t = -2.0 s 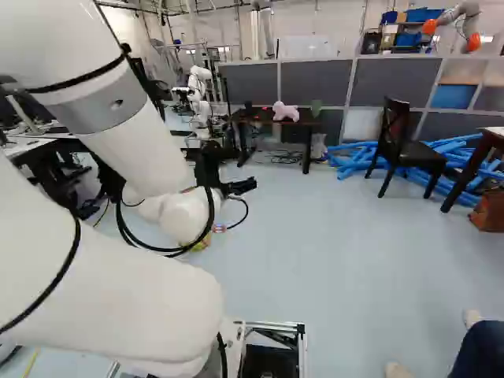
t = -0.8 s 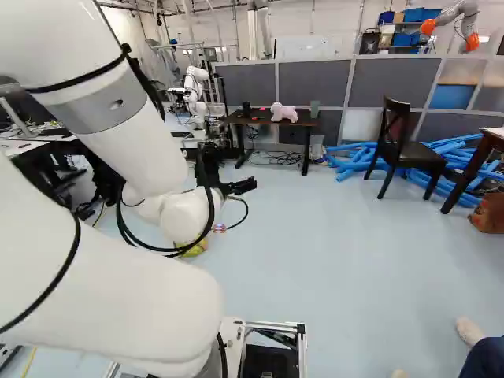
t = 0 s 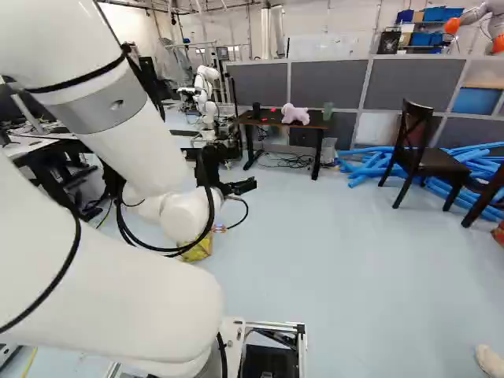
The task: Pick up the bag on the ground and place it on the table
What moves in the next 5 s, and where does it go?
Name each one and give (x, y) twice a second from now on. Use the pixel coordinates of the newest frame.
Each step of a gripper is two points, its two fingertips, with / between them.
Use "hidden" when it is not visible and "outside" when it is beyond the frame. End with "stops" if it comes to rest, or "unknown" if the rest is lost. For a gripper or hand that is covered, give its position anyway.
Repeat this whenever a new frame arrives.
yellow and tan tote bag: (197, 236) (206, 234) (215, 234) (222, 236) (225, 242) (225, 250) (227, 261) (230, 268) stops

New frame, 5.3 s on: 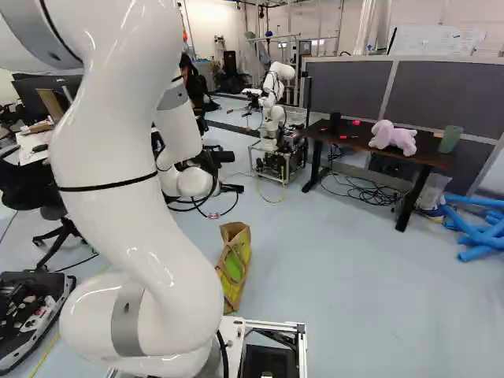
black two-finger gripper: (198, 184)/(243, 189) (200, 193)/(242, 199) (201, 200)/(240, 207) (200, 208)/(237, 214) (201, 214)/(236, 221) (203, 221)/(236, 227) (204, 229)/(236, 235) (205, 236)/(235, 242) (205, 243)/(234, 249) (207, 248)/(234, 254) (209, 250)/(235, 256)

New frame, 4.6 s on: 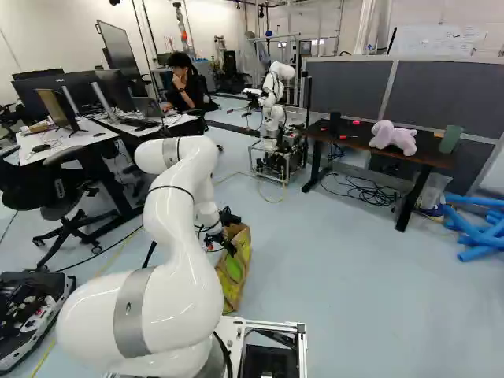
black two-finger gripper: (207, 249)/(234, 254) (209, 250)/(235, 256) (211, 252)/(235, 258) (218, 255)/(229, 258) (221, 256)/(226, 257) (222, 255)/(225, 255) (222, 253)/(225, 253) (223, 251)/(226, 251) (224, 249)/(227, 249) (226, 248)/(229, 248) (228, 247)/(231, 247)

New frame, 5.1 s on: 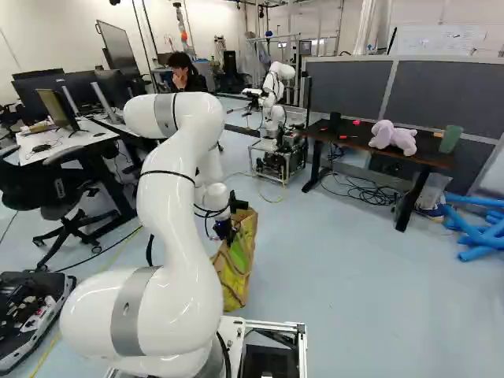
yellow and tan tote bag: (234, 259) (235, 258) (235, 256) (235, 252) (235, 248) (233, 244) (230, 240) (228, 236) (224, 230) (223, 227) (222, 223)
black two-finger gripper: (228, 246)/(232, 246) (229, 245)/(232, 245) (230, 242)/(234, 242) (231, 238)/(235, 238) (231, 233)/(234, 233) (229, 229)/(233, 229) (228, 224)/(231, 224) (226, 219)/(229, 219) (225, 213)/(228, 213) (225, 207)/(228, 207) (225, 202)/(228, 202)

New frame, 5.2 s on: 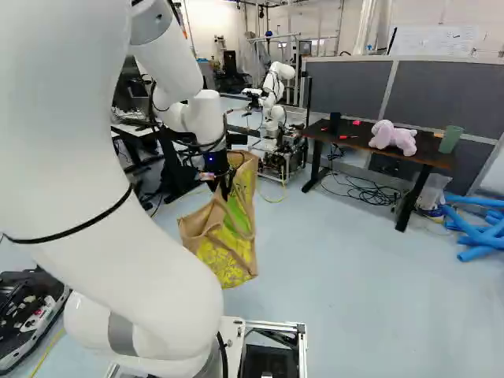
yellow and tan tote bag: (222, 222) (221, 214) (219, 206) (217, 198) (215, 188) (212, 178) (209, 166) (206, 154) (204, 147) stops
black two-finger gripper: (224, 200)/(228, 200) (224, 190)/(228, 190) (224, 181)/(228, 181) (224, 170)/(228, 170) (223, 158)/(227, 158) (221, 145)/(225, 145) (220, 132)/(224, 132) (219, 118)/(223, 118) (218, 110)/(221, 110) stops

